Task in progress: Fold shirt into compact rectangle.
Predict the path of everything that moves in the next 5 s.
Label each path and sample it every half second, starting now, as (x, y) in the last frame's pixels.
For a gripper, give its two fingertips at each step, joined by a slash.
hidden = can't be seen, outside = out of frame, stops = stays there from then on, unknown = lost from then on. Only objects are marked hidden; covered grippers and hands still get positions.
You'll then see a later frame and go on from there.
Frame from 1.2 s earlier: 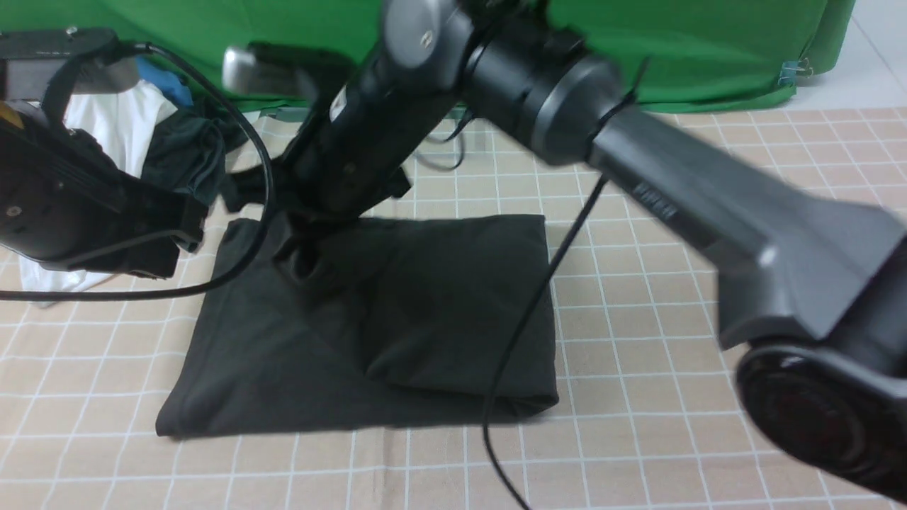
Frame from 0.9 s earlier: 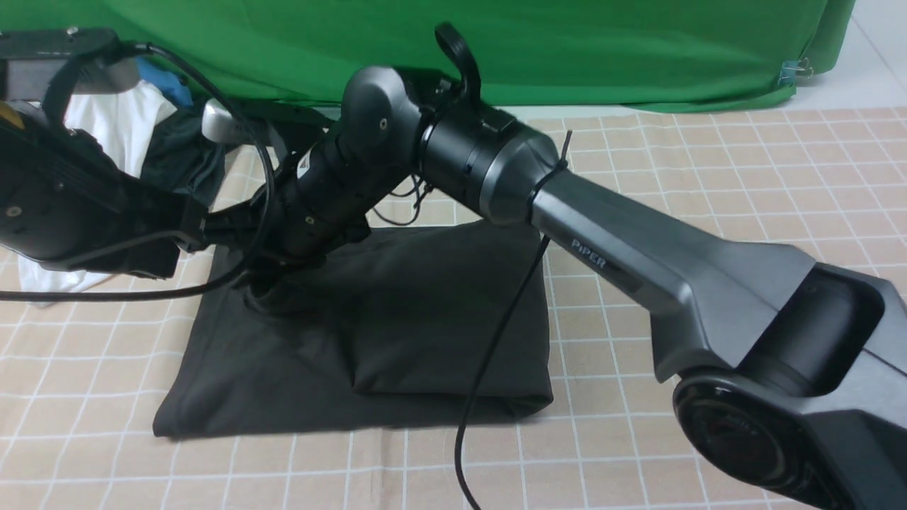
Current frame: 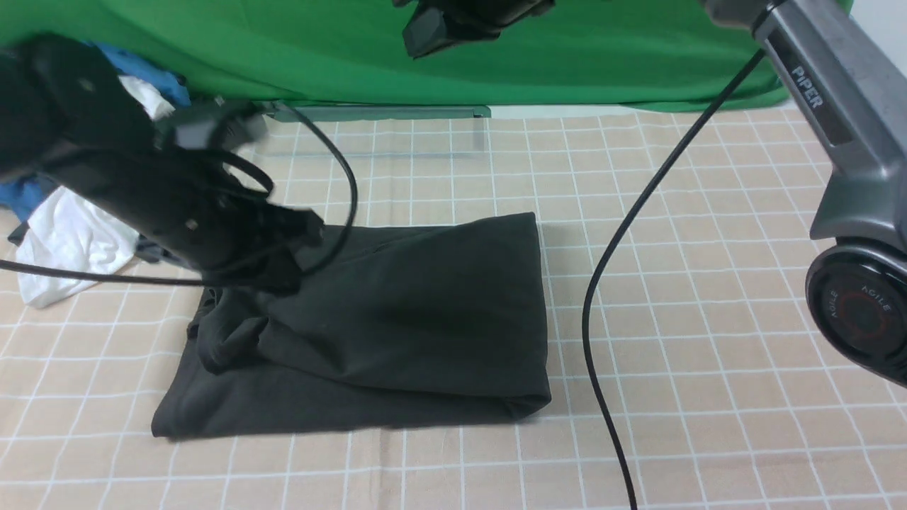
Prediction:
dark grey shirt: (364, 326) (364, 326) (364, 326) (364, 326) (364, 326) (364, 326) (364, 326) (425, 320) (500, 312) stops
robot's left gripper: (292, 280)/(293, 280) (249, 392)/(251, 392) (239, 340)/(241, 340) (218, 392)/(220, 391) (169, 347)/(172, 347) (82, 319)/(85, 319) (42, 353)/(45, 353) (42, 352)/(46, 352) (43, 321)/(46, 321) (43, 331)/(46, 332) (42, 321)/(45, 322)
robot's right gripper: (410, 42)/(414, 42) (474, 72)/(478, 71) (593, 148)/(596, 146) (719, 181)/(724, 179) (637, 241)/(662, 233) (530, 283)/(589, 274) (501, 310)/(530, 308) (598, 266)/(609, 263) (676, 286)/(706, 274) (864, 135)/(869, 133) outside

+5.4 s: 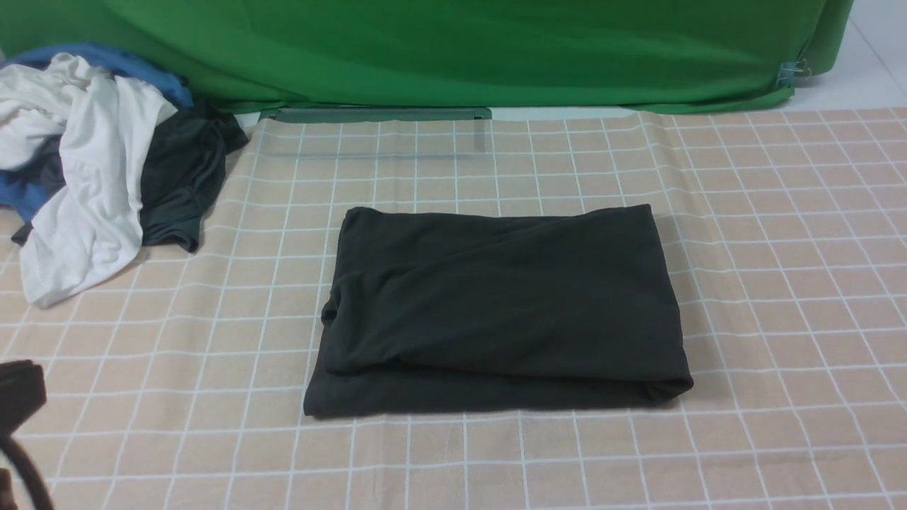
robot's left gripper: (24, 381)/(27, 382) outside outside (25, 426)/(29, 426) stops

